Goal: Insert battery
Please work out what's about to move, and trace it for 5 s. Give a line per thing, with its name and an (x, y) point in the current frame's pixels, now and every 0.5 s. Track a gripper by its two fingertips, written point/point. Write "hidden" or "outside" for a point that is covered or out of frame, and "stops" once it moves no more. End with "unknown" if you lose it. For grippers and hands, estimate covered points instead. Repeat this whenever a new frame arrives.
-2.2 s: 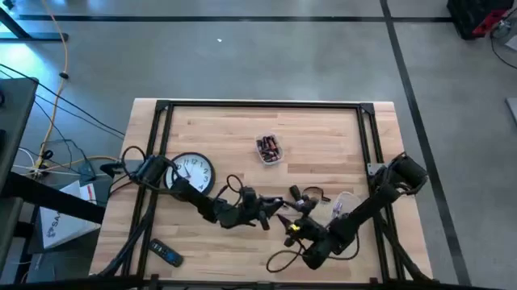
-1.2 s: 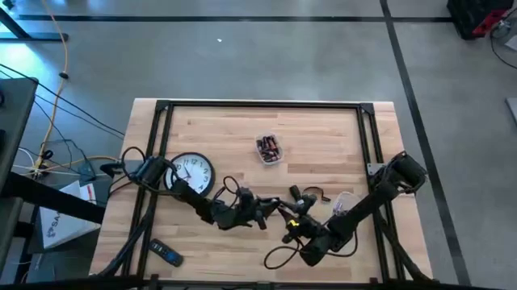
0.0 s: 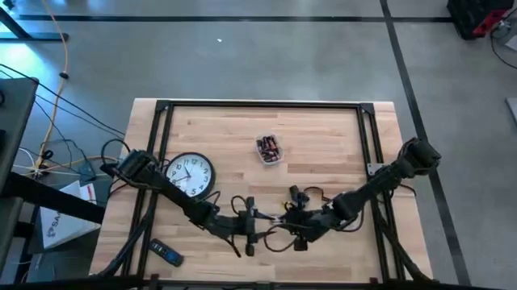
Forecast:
small white battery holder: (277, 221) (277, 222) (277, 222) (276, 222) (275, 222) (272, 222) (266, 213) (270, 201) (270, 200) (268, 200) (266, 196)
left gripper: (275, 218)/(276, 231) (277, 216)/(278, 228) (277, 216)/(278, 226) (275, 218)/(276, 226) (274, 218)/(274, 226) (272, 218)/(272, 226) (270, 208)/(271, 216) (273, 197)/(274, 204) (273, 195)/(275, 203) (270, 195)/(273, 202) (268, 192)/(271, 199)
right gripper: (277, 225)/(279, 217) (278, 226)/(279, 218) (278, 226)/(279, 218) (278, 227)/(280, 218) (280, 228)/(281, 216) (291, 226)/(292, 211) (319, 218)/(325, 201) (328, 219)/(330, 203) (336, 223)/(327, 210) (336, 224)/(327, 213) (335, 224)/(327, 214)

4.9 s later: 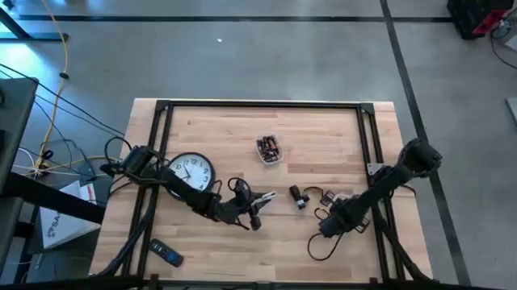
small white battery holder: (265, 197) (268, 193) (267, 195) (271, 202) stops
battery: hidden hidden hidden (291, 201) (288, 202) (283, 202) (279, 203) (279, 203) (280, 202) (282, 203) (285, 202)
left gripper: (267, 193)/(271, 200) (271, 188)/(274, 195) (269, 191)/(272, 197) (275, 198)/(278, 205) (278, 200)/(280, 208) stops
right gripper: (336, 224)/(327, 214) (332, 223)/(326, 215) (327, 217)/(323, 211) (299, 207)/(299, 202) (286, 203)/(286, 199) (281, 204)/(282, 200) (276, 205)/(277, 200) (277, 204)/(278, 200) (278, 204)/(279, 200) (281, 205)/(282, 200) (284, 205)/(285, 200)

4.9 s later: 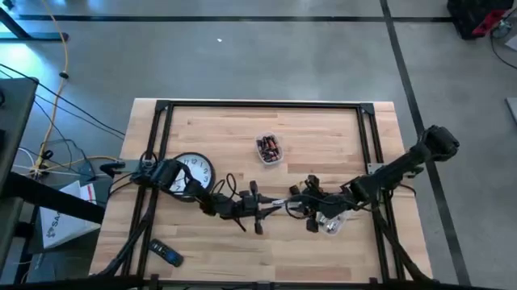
small white battery holder: (273, 204) (273, 205) (273, 205) (273, 205) (272, 206) (272, 206) (273, 205) (271, 202) (268, 215) (267, 220) (268, 221)
battery: (285, 202) (285, 203) (285, 203) (283, 204) (280, 204) (280, 206) (280, 205) (281, 226) stops
left gripper: (279, 199)/(282, 207) (279, 200)/(281, 208) (279, 200)/(281, 208) (278, 200)/(280, 208) (278, 201)/(279, 209) (278, 201)/(279, 209) (279, 200)/(281, 207) (275, 198)/(278, 205) (271, 211)/(273, 219) (270, 216)/(271, 224) (270, 217)/(271, 224)
right gripper: (284, 205)/(285, 200) (284, 205)/(285, 201) (284, 205)/(285, 201) (282, 206)/(283, 201) (280, 207)/(280, 202) (280, 209)/(280, 204) (280, 206)/(280, 201) (294, 212)/(295, 203) (283, 224)/(284, 215) (281, 231)/(283, 222) (283, 232)/(281, 224)

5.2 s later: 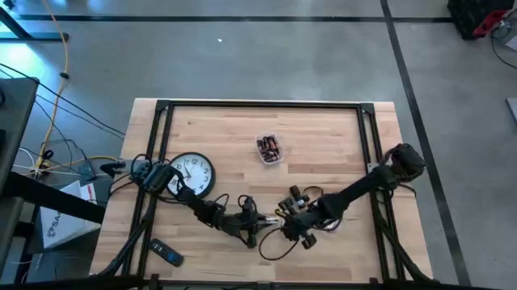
right gripper: (284, 231)/(279, 225) (282, 230)/(278, 225) (279, 227)/(275, 222) (279, 227)/(275, 222) (277, 227)/(274, 222) (271, 228)/(270, 223) (267, 229)/(266, 224) (264, 228)/(264, 223) stops

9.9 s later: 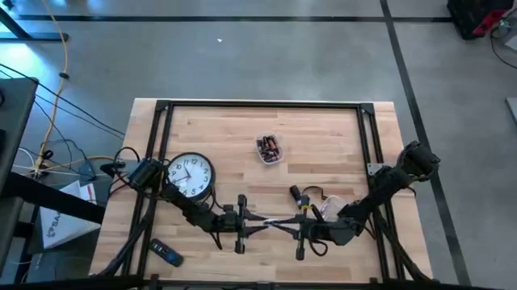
small white battery holder: (262, 223) (262, 223) (262, 219) (261, 221) (258, 229) (258, 237) stops
battery: (271, 222) (272, 223) (284, 244) (289, 255) (289, 253) (289, 253) (289, 254) (274, 247) (265, 244) hidden hidden
left gripper: (268, 219)/(268, 227) (267, 219)/(267, 227) (266, 216)/(266, 224) (262, 217)/(263, 225) (258, 225)/(259, 233) (258, 234)/(258, 241) (257, 238)/(256, 245) (260, 239)/(259, 246) (262, 238)/(261, 245) stops
right gripper: (271, 225)/(271, 222) (273, 228)/(274, 222) (278, 232)/(278, 224) (290, 254)/(291, 245) (291, 262)/(292, 253) (290, 258)/(292, 251) (289, 257)/(291, 252) (274, 250)/(275, 245) (263, 245)/(264, 240) (260, 242)/(261, 237) (259, 241)/(260, 236)

